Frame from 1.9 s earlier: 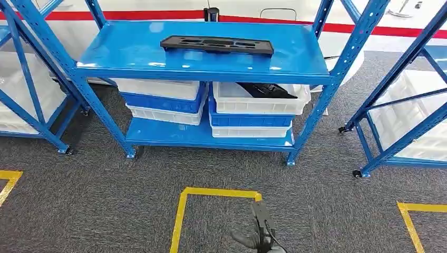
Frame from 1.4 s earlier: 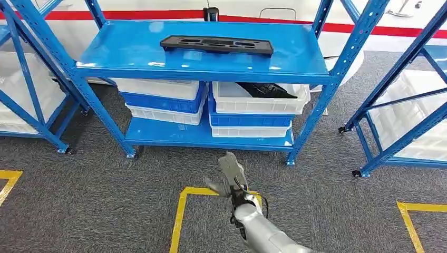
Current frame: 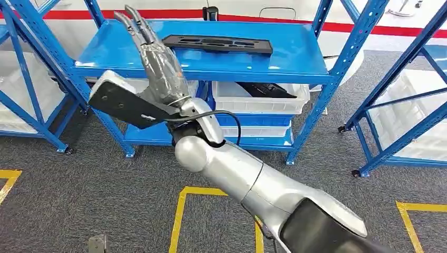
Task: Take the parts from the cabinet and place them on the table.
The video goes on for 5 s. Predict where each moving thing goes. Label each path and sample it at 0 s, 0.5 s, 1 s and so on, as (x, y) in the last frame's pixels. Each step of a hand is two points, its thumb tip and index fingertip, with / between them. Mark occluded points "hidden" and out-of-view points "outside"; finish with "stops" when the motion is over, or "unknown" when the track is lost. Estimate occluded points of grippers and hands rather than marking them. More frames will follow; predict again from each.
black plastic license plate holder: (217, 45) (217, 45) (217, 45) (217, 45) (217, 45) (198, 44) (193, 45) (188, 47) (192, 50) (188, 55) (190, 60)
right robot hand: (134, 95)/(115, 14) (133, 94)/(126, 20) (162, 45)/(205, 0) (177, 43)/(222, 0) (207, 34)/(256, 0) (226, 41)/(275, 0) (221, 41)/(270, 0) (219, 44)/(267, 0) (212, 45)/(259, 0) (209, 46)/(256, 0) (213, 49)/(258, 0)
left robot hand: (122, 252)/(104, 236) (120, 252)/(102, 237) (122, 252)/(104, 235) (121, 252)/(103, 235) (131, 251)/(113, 222) (141, 248)/(120, 215) (140, 247)/(119, 213) (140, 249)/(118, 215) stops

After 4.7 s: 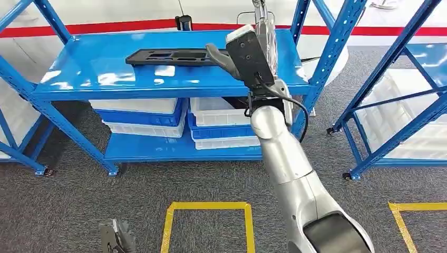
black plastic license plate holder: (184, 57) (194, 62) (193, 68) (192, 74) (189, 80) (186, 91) (181, 98) (176, 105) (171, 113) (175, 117) (175, 117)
right robot hand: (209, 46)/(256, 0) (215, 52)/(259, 0) (202, 52)/(244, 0) (189, 52)/(230, 0) (182, 52)/(220, 0) (177, 52)/(214, 0) (177, 53)/(214, 0) (176, 54)/(214, 0) (176, 55)/(214, 0) (172, 56)/(207, 0) (140, 103)/(147, 41)
left robot hand: (139, 252)/(117, 220) (140, 249)/(118, 215) (131, 251)/(109, 222) (122, 252)/(101, 229) (117, 252)/(97, 236) (112, 252)/(92, 238) (114, 252)/(95, 235) (116, 252)/(97, 233) (119, 252)/(100, 231) (112, 252)/(94, 236) outside

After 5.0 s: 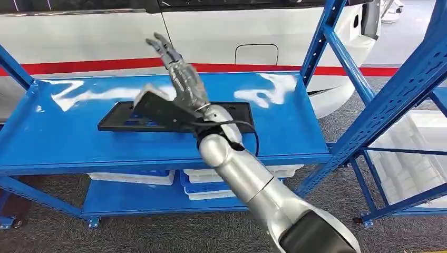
black plastic license plate holder: (175, 117) (175, 117) (175, 117) (175, 117) (175, 117) (175, 117) (175, 118) (166, 115) (138, 100) (114, 53) (142, 29)
right robot hand: (140, 103)/(147, 41) (110, 201)/(80, 152) (126, 185)/(104, 138) (142, 169)/(129, 125) (169, 152)/(158, 114) (192, 142)/(183, 107) (205, 133)/(199, 110) (203, 126)/(197, 111) (186, 114)/(177, 99) (179, 81)/(176, 64) (203, 75)/(206, 59)

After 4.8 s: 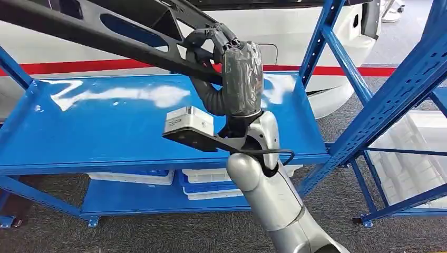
black plastic license plate holder: (122, 27) (171, 34) (175, 38) (177, 36) (185, 39) (185, 42) (192, 45) (211, 48) (236, 53) (264, 62) (275, 68)
right robot hand: (190, 62)/(192, 48) (224, 94)/(228, 77) (228, 102)/(234, 86) (229, 98)/(233, 81) (234, 100)/(239, 84) (223, 99)/(230, 82) (220, 100)/(228, 84) (234, 102)/(241, 87) (252, 103)/(260, 90) (275, 112)/(285, 103) (285, 120)/(295, 114)

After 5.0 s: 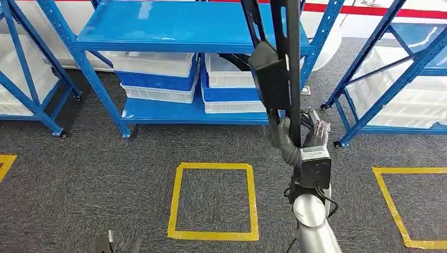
black plastic license plate holder: (275, 68) (275, 65) (275, 60) (271, 58) (266, 60) (261, 62) (256, 64) (251, 64) (251, 65) (244, 64) (242, 64)
right robot hand: (285, 120)/(295, 114) (285, 115)/(297, 108) (284, 110)/(295, 102) (281, 108)/(292, 100) (278, 110)/(288, 102) (277, 114)/(287, 105) (276, 117)/(285, 108) (274, 118)/(283, 108) (272, 119)/(281, 108) (270, 119)/(278, 107) (270, 119)/(277, 106)
left robot hand: (139, 239)/(110, 231) (145, 231)/(114, 229) (137, 238)/(107, 232) (133, 240)/(104, 236) (133, 237)/(103, 236) outside outside outside outside outside outside
human hand on the right: outside outside outside outside outside outside outside outside (27, 115)/(34, 117) (59, 96)/(67, 99) (90, 83)/(96, 87)

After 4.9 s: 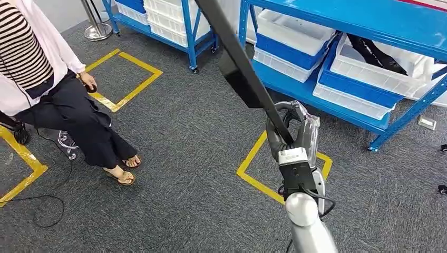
black plastic license plate holder: (242, 64) (246, 64) (242, 66) (241, 65) (240, 64) (238, 62) (237, 61) (233, 62) (231, 63) (228, 62) (227, 62)
right robot hand: (270, 119)/(277, 106) (270, 117)/(278, 106) (268, 122)/(275, 108) (267, 120)/(274, 107) (267, 119)/(274, 106) (265, 117)/(272, 104) (265, 117)/(271, 104) (262, 119)/(268, 105) (260, 120)/(267, 105) stops
human hand on the right: (86, 85)/(92, 89) (107, 75)/(113, 79) (143, 68)/(149, 72) (166, 64)/(171, 69) (188, 61)/(193, 66) (202, 59)/(206, 64) (247, 57)/(251, 62) (264, 61)/(267, 66) (289, 66)/(292, 71) (316, 73)/(317, 79) (347, 83)/(348, 90)

